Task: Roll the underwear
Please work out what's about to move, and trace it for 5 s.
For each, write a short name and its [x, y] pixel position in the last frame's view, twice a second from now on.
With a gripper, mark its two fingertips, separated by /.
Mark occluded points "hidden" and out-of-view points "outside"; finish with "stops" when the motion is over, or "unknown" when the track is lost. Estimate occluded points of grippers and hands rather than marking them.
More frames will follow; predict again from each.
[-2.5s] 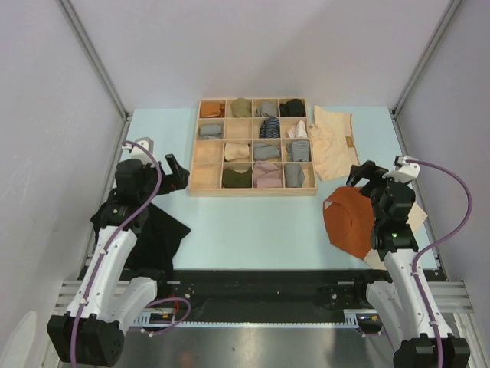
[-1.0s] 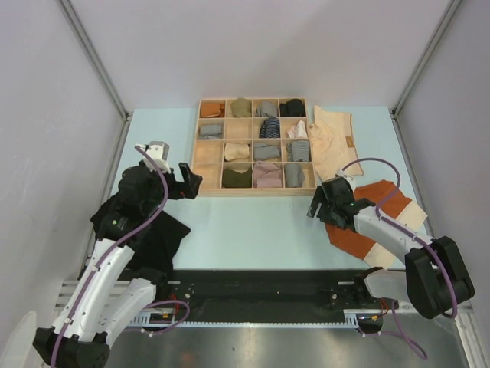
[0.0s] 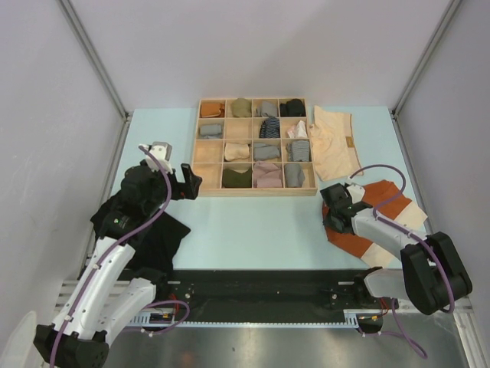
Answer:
orange underwear with cream waistband: [373, 221] [361, 223] [324, 228] [317, 230] stops
robot's left gripper: [175, 175]/[200, 178] [175, 176]/[201, 179] [177, 178]/[203, 180] [204, 203]/[227, 205] [230, 220]/[247, 222] [238, 222]/[254, 224] [239, 223]/[254, 225] [240, 224]/[255, 225] [244, 229]/[257, 229] [254, 230]/[262, 229] [260, 227]/[260, 227]
robot's right gripper: [330, 224]/[333, 226] [317, 222]/[317, 222] [282, 218]/[282, 218] [269, 224]/[277, 225] [282, 267]/[290, 266] [280, 270]/[286, 268] [286, 272]/[292, 270] [287, 270]/[287, 270] [280, 271]/[280, 271] stops

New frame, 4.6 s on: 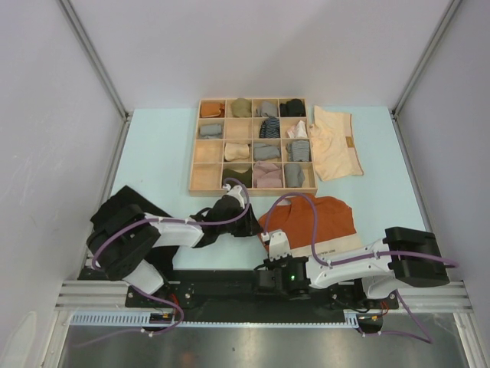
orange underwear with cream waistband: [313, 231] [313, 231] [300, 232] [293, 230] [290, 230] [287, 231] [287, 233] [295, 236] [299, 238] stops
robot's left gripper: [255, 229]/[262, 229] [261, 226]/[261, 226] [244, 230]/[244, 230] [239, 228]/[239, 228] [230, 218]/[230, 218] [223, 217]/[223, 217] [267, 206]/[267, 206] [298, 208]/[298, 208] [312, 209]/[312, 209] [312, 209]/[312, 209] [314, 213]/[314, 213]
robot's right gripper: [279, 272]/[279, 272] [279, 272]/[279, 272] [275, 271]/[275, 271] [272, 266]/[272, 266] [262, 264]/[262, 264] [248, 258]/[248, 258] [288, 255]/[288, 255] [312, 259]/[312, 259] [324, 259]/[324, 259] [327, 257]/[327, 257] [324, 257]/[331, 259]

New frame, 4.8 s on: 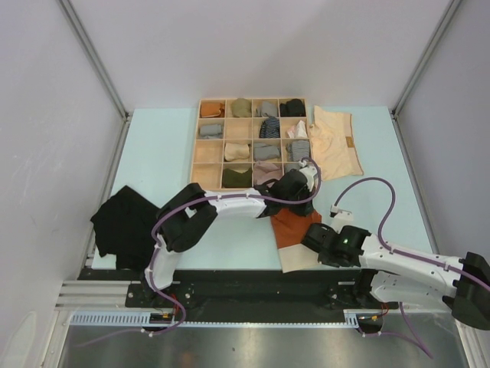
robot's left gripper: [313, 211]/[313, 211] [311, 209]/[320, 214] [297, 182]/[311, 188] [272, 190]/[287, 195] [267, 189]/[281, 194] [265, 195]/[279, 200] [265, 197]/[279, 202] [267, 203]/[280, 208] [267, 206]/[280, 211] [268, 204]/[281, 210] [270, 209]/[282, 215]
robot's right gripper: [328, 258]/[328, 258] [320, 255]/[335, 259] [317, 254]/[331, 258] [319, 256]/[327, 258] [323, 259]/[323, 259] [328, 259]/[328, 259] [332, 258]/[332, 258] [334, 257]/[334, 257] [329, 256]/[339, 259] [326, 260]/[335, 263] [324, 260]/[335, 263]

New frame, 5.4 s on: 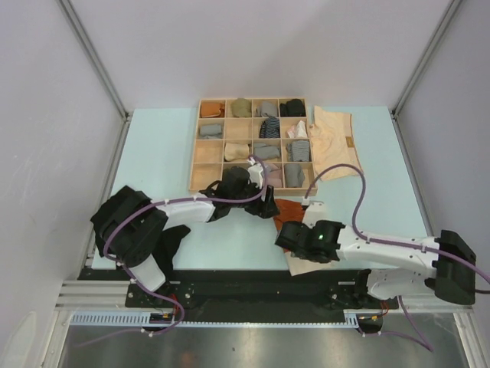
robot's left gripper: [265, 205]/[279, 212] [257, 200]/[271, 206] [254, 201]/[269, 206] [252, 205]/[266, 210] [253, 210]/[267, 216] [264, 212]/[275, 220] [274, 213]/[283, 221] [281, 213]/[281, 213] [287, 199]/[287, 199] [282, 198]/[286, 204] [266, 195]/[276, 203]
robot's right gripper: [299, 249]/[312, 250] [280, 264]/[290, 262] [287, 270]/[296, 268] [296, 270]/[296, 270] [291, 275]/[291, 275] [296, 278]/[296, 278] stops

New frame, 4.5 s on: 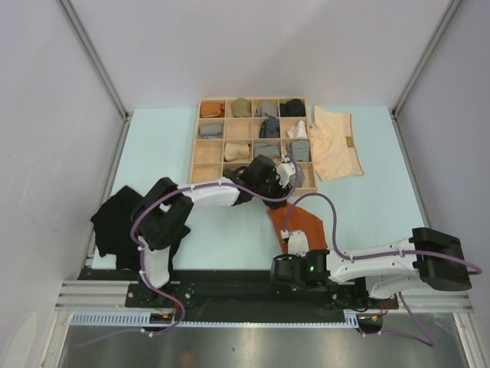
robot's left gripper: [282, 198]/[286, 204] [266, 195]/[276, 203] [267, 206]/[274, 213] [270, 208]/[273, 211] [267, 212]/[267, 212] [266, 203]/[266, 203] [265, 199]/[265, 200] [252, 190]/[263, 200] [252, 204]/[266, 208] [255, 209]/[265, 210] [261, 209]/[261, 209]
robot's right gripper: [297, 280]/[297, 280] [297, 279]/[297, 279] [297, 280]/[297, 280] [297, 280]/[297, 280] [297, 280]/[297, 280] [297, 280]/[297, 280] [297, 281]/[297, 281] [284, 267]/[303, 262] [297, 243]/[318, 242] stops

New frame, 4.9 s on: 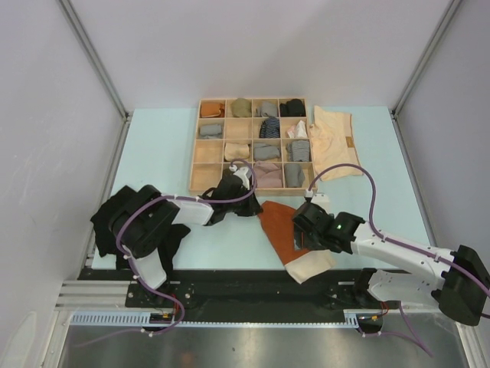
orange underwear with cream waistband: [296, 240] [291, 234] [285, 228] [284, 226] [283, 227] [278, 227] [277, 228] [274, 229] [272, 230] [268, 231] [264, 233]
robot's left gripper: [260, 209]/[262, 210] [260, 200]/[260, 200] [256, 190]/[256, 190] [258, 185]/[258, 185] [254, 185]/[260, 188] [240, 181]/[254, 186] [241, 203]/[254, 206] [248, 205]/[259, 207] [255, 209]/[257, 209] stops
robot's right gripper: [297, 243]/[318, 242] [299, 240]/[320, 240] [302, 245]/[320, 246] [307, 248]/[313, 248] [310, 249]/[310, 249] [300, 243]/[300, 243] [287, 246]/[287, 246] [279, 253]/[279, 253] [273, 253]/[273, 253] [264, 256]/[264, 256] [257, 260]/[257, 260]

